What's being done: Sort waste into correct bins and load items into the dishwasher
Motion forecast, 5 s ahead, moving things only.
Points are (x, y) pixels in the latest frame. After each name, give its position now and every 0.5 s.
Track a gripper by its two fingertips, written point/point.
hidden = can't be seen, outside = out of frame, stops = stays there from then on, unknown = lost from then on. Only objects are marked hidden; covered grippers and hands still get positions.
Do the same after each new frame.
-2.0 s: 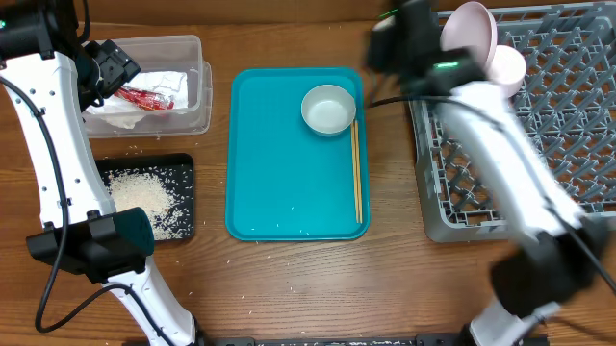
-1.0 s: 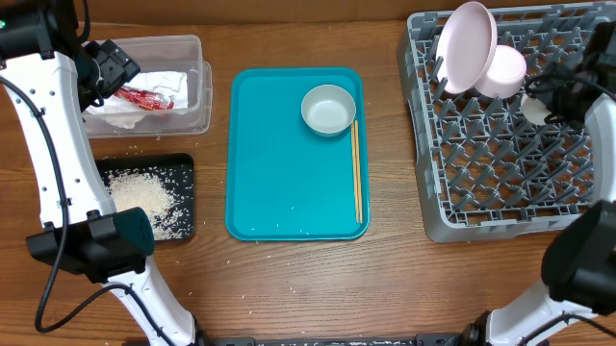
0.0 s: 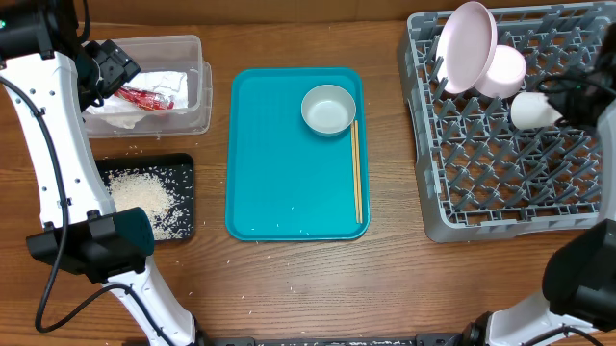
white cup: (535, 111) (530, 111) (525, 111) (522, 111) (521, 112) (520, 112) (522, 111) (523, 111) (523, 111) (523, 111) hidden
light grey bowl: (328, 110) (328, 110) (328, 110) (328, 110) (328, 110) (328, 110) (328, 110) (328, 110) (328, 110) (341, 106) (404, 91)
robot's right gripper: (566, 102)/(573, 108) (563, 102)/(564, 103) (548, 103)/(548, 103) (528, 91)/(528, 91) (538, 104)/(538, 104) (536, 80)/(542, 86) (385, 42)/(415, 48) (301, 116)/(329, 106) (303, 131)/(326, 120) (306, 138)/(307, 137) (335, 84)/(335, 84)

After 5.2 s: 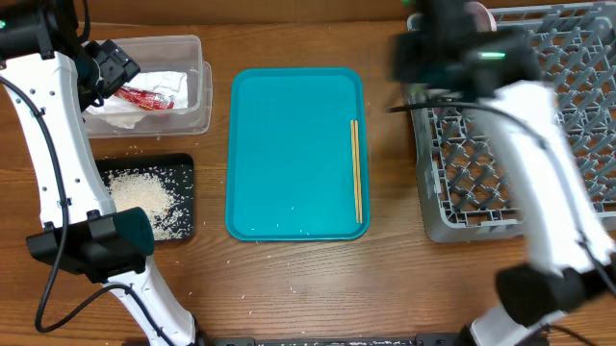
light grey bowl: (429, 85) (528, 108) (483, 114) (478, 126) (494, 135) (495, 162) stops
robot's right gripper: (428, 58)/(428, 58) (511, 91)/(511, 92) (486, 99)/(486, 100) (484, 110)/(484, 111) (525, 107)/(522, 120) (549, 104)/(555, 121) (391, 126)/(409, 129) (359, 166)/(372, 166) (350, 171)/(360, 171) stops

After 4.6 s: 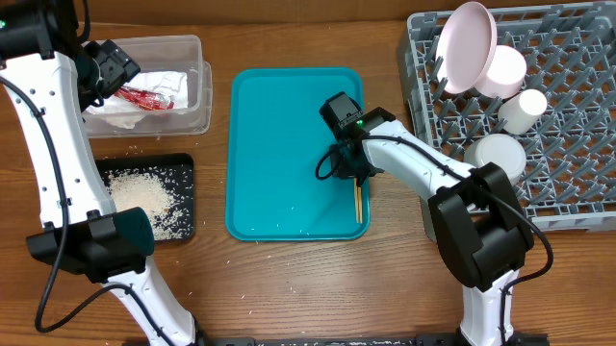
wooden chopstick: (354, 172) (354, 172) (354, 172) (354, 172) (351, 173) (392, 126) (420, 95) hidden hidden hidden hidden
robot's right gripper: (349, 170)/(359, 169) (348, 169)/(358, 168) (346, 166)/(356, 165) (346, 166)/(356, 165) (351, 168)/(351, 168) (364, 115)/(364, 115) (447, 84)/(447, 84) (431, 87)/(454, 87) (374, 111)/(395, 111) (345, 161)/(360, 160) (348, 167)/(364, 166)

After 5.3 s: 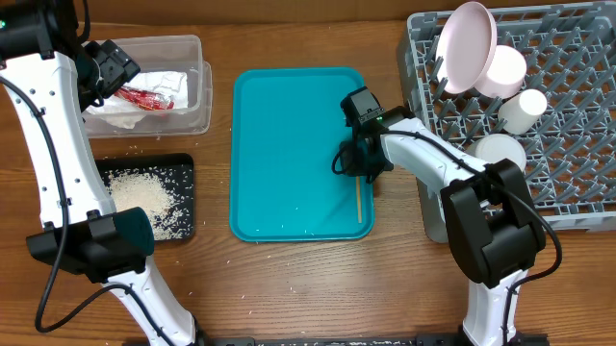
wooden chopstick: (357, 172) (405, 113) (444, 71) (441, 95) (435, 107) stops
robot's right gripper: (354, 169)/(360, 169) (361, 140)/(361, 140) (459, 68)/(459, 68) (442, 79)/(453, 79) (443, 94)/(462, 97) (482, 132)/(502, 137) (472, 207)/(526, 225) (472, 214)/(525, 235) (465, 193)/(516, 208) (450, 197)/(496, 201) (449, 193)/(495, 189)

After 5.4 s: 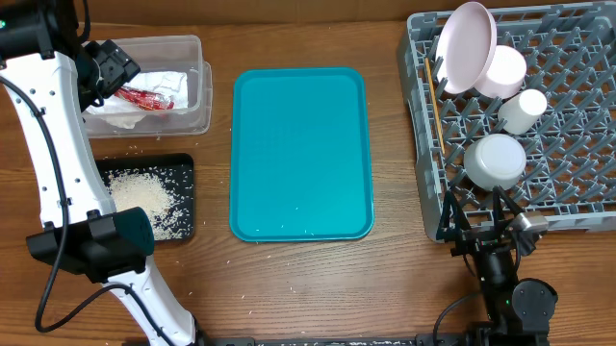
robot's left gripper: (86, 119)/(127, 80) (86, 119)/(127, 80) (86, 119)/(127, 80) (86, 119)/(127, 80) (85, 117)/(129, 82) (76, 119)/(123, 82) (123, 169)/(169, 144) (162, 198)/(205, 185) (175, 212)/(218, 203) (192, 219)/(236, 216) (188, 211)/(235, 211)

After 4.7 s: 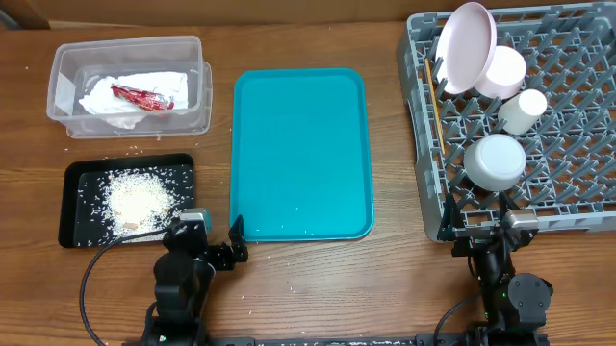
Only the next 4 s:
robot's left gripper: (194, 218)/(239, 216) (185, 207)/(233, 209) (177, 203)/(228, 205) (167, 204)/(219, 203) stops

